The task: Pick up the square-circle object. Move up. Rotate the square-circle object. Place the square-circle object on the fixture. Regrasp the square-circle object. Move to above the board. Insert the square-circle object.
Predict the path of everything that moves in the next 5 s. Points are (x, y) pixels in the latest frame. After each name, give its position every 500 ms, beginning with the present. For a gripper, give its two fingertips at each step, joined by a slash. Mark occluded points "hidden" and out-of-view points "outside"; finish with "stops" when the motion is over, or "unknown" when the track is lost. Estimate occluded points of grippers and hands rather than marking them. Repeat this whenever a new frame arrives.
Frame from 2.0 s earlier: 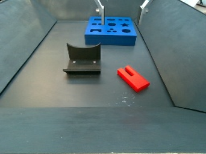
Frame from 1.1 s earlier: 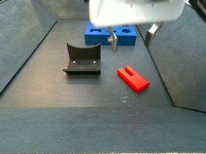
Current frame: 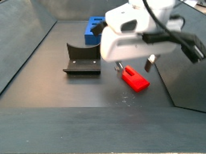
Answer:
red two-pronged square-circle block: (133, 79) (133, 78) (134, 78) (134, 78) (135, 74) (136, 67) (135, 57) (134, 48) (134, 40) (136, 40) (139, 41)
gripper: (121, 76)/(145, 71) (125, 86)/(147, 81) (132, 85)/(142, 83) (131, 85)/(141, 83) (134, 84)/(144, 82) (135, 74)/(146, 72) (128, 55)/(139, 54) (127, 44)/(139, 44) (127, 43)/(140, 45) (128, 43)/(140, 46) (129, 42)/(139, 47)

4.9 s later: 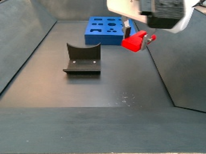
red two-pronged square-circle block: (138, 41) (141, 42) (143, 44) (145, 45) (144, 46) (143, 48) (141, 49) (139, 49) (136, 58) (134, 71) (131, 78)
gripper: (128, 42)/(139, 47) (130, 41)/(138, 47) (132, 41)/(136, 48) (134, 41)/(133, 47) (136, 42)/(131, 47) (138, 43)/(129, 46) (139, 44)/(128, 45) (140, 45)/(127, 44) (138, 54)/(126, 54) (135, 66)/(124, 66) (139, 73)/(117, 73)

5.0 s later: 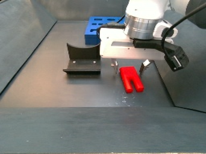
gripper: (139, 73)/(117, 73) (142, 64)/(117, 63) (146, 49)/(119, 48) (144, 48)/(121, 51) (141, 46)/(124, 54) (137, 44)/(129, 56) (133, 44)/(134, 57) (128, 43)/(139, 58) (124, 44)/(143, 57) (122, 45)/(146, 55) (120, 47)/(147, 53)

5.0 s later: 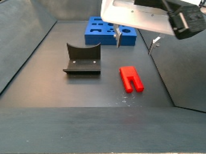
red two-pronged square-circle block: (131, 78) (131, 78) (131, 78) (131, 78) (131, 78) (133, 69) (136, 57) (140, 40) (135, 29) (124, 23) (110, 22)
gripper: (120, 47)/(147, 53) (119, 49)/(146, 51) (119, 57)/(145, 59) (118, 68)/(141, 70) (123, 74)/(134, 74) (125, 64)/(136, 65) (126, 54)/(138, 55) (129, 37)/(142, 39) (127, 23)/(140, 24) (113, 21)/(125, 22) (102, 20)/(114, 21)

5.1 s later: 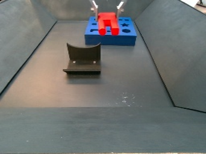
red two-pronged square-circle block: (108, 22) (96, 20) (85, 20) (83, 21) (84, 40) (84, 54) stops
gripper: (100, 20)/(112, 21) (89, 17)/(102, 17) (78, 15)/(91, 15) (76, 14)/(89, 14) (78, 33)/(89, 33) (78, 49)/(88, 49) (73, 50)/(92, 50) (68, 37)/(93, 38) (65, 20)/(92, 21) (67, 4)/(94, 3) (67, 5)/(94, 4)

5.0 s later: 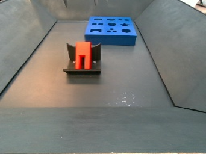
red two-pronged square-circle block: (83, 55) (83, 55) (83, 55) (83, 55) (83, 55) (83, 55) (83, 55) (83, 55) (83, 48) (82, 38) (82, 27)
gripper: (67, 5)/(94, 4) (67, 7)/(94, 5) (68, 6)/(96, 5) (68, 5)/(96, 4) (67, 4)/(97, 2) (68, 7)/(97, 4) (70, 28)/(97, 26) (72, 44)/(97, 43) (78, 53)/(92, 52) (78, 41)/(89, 41) (76, 24)/(89, 22)

